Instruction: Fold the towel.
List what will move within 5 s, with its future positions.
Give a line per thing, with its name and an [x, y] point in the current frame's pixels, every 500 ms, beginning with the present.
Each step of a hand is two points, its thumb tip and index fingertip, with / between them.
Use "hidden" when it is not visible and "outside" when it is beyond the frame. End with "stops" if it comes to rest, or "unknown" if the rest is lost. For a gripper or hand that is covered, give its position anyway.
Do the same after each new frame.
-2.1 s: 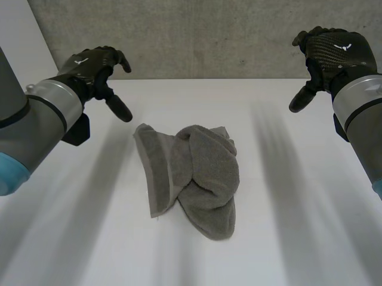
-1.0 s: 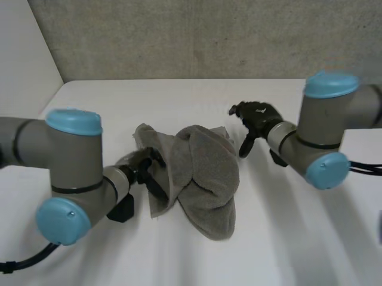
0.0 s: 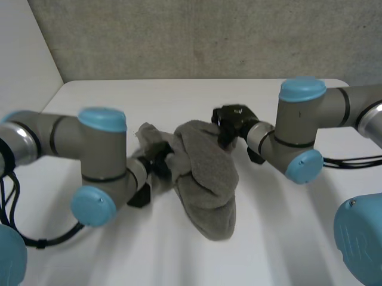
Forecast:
gray towel: [194, 170] [234, 66] [232, 110] [219, 135] [213, 130] [219, 131] [221, 183] [221, 187] [222, 192] [221, 194] [221, 195]
left robot hand: [169, 177]/[173, 153] [104, 50]/[110, 30] [139, 141]/[142, 110] [184, 170]/[181, 142] [176, 148]/[170, 129] [151, 141]/[152, 117] [167, 195]/[180, 153] [189, 168]/[196, 129] [174, 172]/[189, 151] [171, 177]/[186, 152] [172, 184]/[190, 155]
right robot hand: [223, 145]/[214, 123] [239, 40]/[230, 24] [232, 100]/[212, 80] [215, 109]/[196, 85] [218, 95]/[196, 64] [247, 92]/[224, 58] [263, 173]/[236, 142] [294, 225]/[261, 170] [299, 222]/[267, 166] [297, 227]/[265, 170] [296, 230]/[263, 173]

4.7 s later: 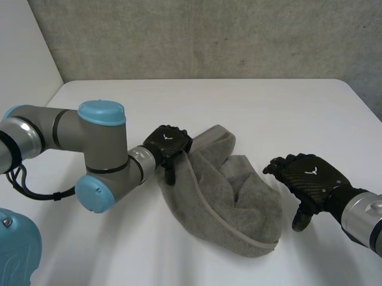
gray towel: [221, 194] [221, 195] [221, 195] [221, 196] [221, 196] [211, 192] [198, 185] [184, 179] [176, 175] [183, 167] [198, 146]
left robot hand: [171, 183]/[188, 151] [173, 185]/[191, 157] [176, 188]/[195, 164] [174, 190]/[194, 170] [171, 191]/[191, 175] [147, 180]/[163, 167] [121, 180]/[133, 166] [94, 179]/[103, 166] [77, 179]/[85, 165] [70, 171]/[78, 156] [48, 131]/[58, 115]
right robot hand: [297, 228]/[264, 172] [296, 230]/[263, 174] [294, 233]/[261, 176] [293, 235]/[259, 178] [291, 237]/[256, 180] [285, 233]/[251, 177] [270, 217]/[239, 164] [255, 201]/[226, 151] [244, 183]/[220, 144] [247, 143]/[233, 121] [287, 85]/[271, 73]

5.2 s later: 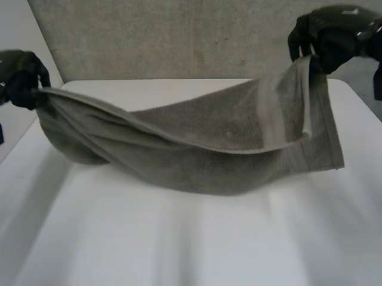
gray towel: [203, 135] [173, 46] [188, 154] [202, 168] stops
left robot hand: [34, 105]/[46, 88] outside [85, 158]/[97, 145] [103, 184]/[109, 173] [104, 185]/[110, 174] [103, 186]/[109, 175] [103, 187]/[110, 176] [104, 188]/[110, 177] stops
right robot hand: [316, 67]/[295, 61] outside [286, 142]/[272, 136] [311, 185]/[285, 156] [312, 212]/[271, 168] [312, 230]/[279, 194] [314, 232]/[281, 198] [316, 234]/[283, 203] [317, 235]/[285, 206] [315, 232]/[285, 203] [313, 229]/[286, 191]

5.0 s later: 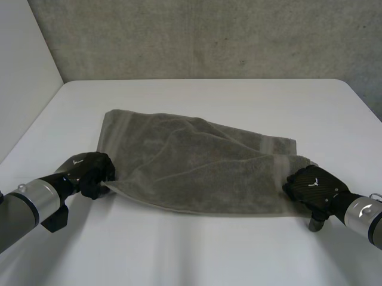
gray towel: [202, 169] [201, 168] [201, 167] [199, 167] [185, 151] [183, 133] [170, 58] [176, 117] [196, 153] [202, 151] [209, 150]
left robot hand: [104, 191]/[112, 179] [105, 191]/[112, 180] [106, 192]/[113, 181] [106, 192]/[113, 181] [74, 137]/[81, 125] [68, 102]/[74, 90] outside [79, 106]/[87, 94] [100, 157]/[109, 147] [112, 145]/[120, 132] [124, 132]/[131, 117]
right robot hand: [313, 229]/[286, 191] [313, 215]/[286, 186] [311, 210]/[286, 186] [309, 210]/[286, 189] [313, 160]/[301, 146] [320, 105]/[313, 95] outside [276, 96]/[269, 88] [335, 126]/[329, 118] [320, 128]/[312, 117] [304, 129]/[295, 117]

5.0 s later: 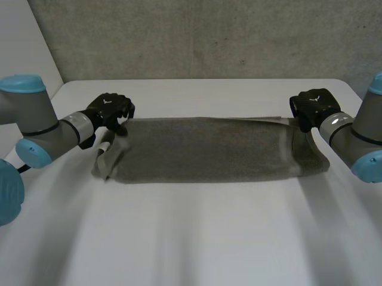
gray towel: [209, 150] [209, 152] [209, 154] [209, 154] [209, 154] [209, 154] [218, 154] [222, 155] [220, 155] [216, 154] [213, 154]
left robot hand: [124, 132]/[131, 117] [107, 131]/[120, 102] [101, 140]/[114, 103] [110, 166]/[118, 131] [109, 175]/[114, 140] [105, 172]/[109, 136] [88, 159]/[90, 123] [120, 169]/[128, 131] [131, 172]/[137, 137] [112, 162]/[112, 127] [102, 151]/[103, 113]
right robot hand: [304, 129]/[295, 117] [303, 132]/[287, 96] [305, 143]/[286, 98] [313, 165]/[298, 135] [316, 177]/[302, 148] [314, 177]/[300, 152] [328, 170]/[315, 149] [330, 172]/[317, 150] [328, 174]/[315, 152] [330, 173]/[317, 151] [312, 163]/[296, 140]

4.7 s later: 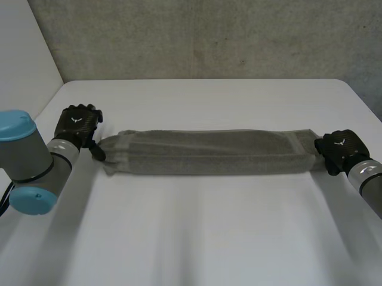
gray towel: [214, 153] [213, 155] [212, 158] [210, 161] [202, 163] [195, 164] [184, 164] [179, 164] stops
left robot hand: [102, 158]/[101, 122] [102, 146]/[104, 107] [102, 134]/[107, 93] [108, 130]/[115, 88] [137, 159]/[146, 119] [167, 188]/[177, 150] [141, 173]/[141, 137] [135, 161]/[132, 126] [144, 150]/[142, 115] [136, 163]/[135, 127] [129, 171]/[132, 134]
right robot hand: [332, 173]/[319, 151] [298, 157]/[281, 133] [264, 141]/[244, 116] [238, 135]/[215, 107] [244, 167]/[221, 133] [249, 200]/[227, 160] [245, 199]/[226, 164] [236, 205]/[216, 170] [223, 214]/[202, 176] [225, 209]/[205, 176] [229, 205]/[209, 174]

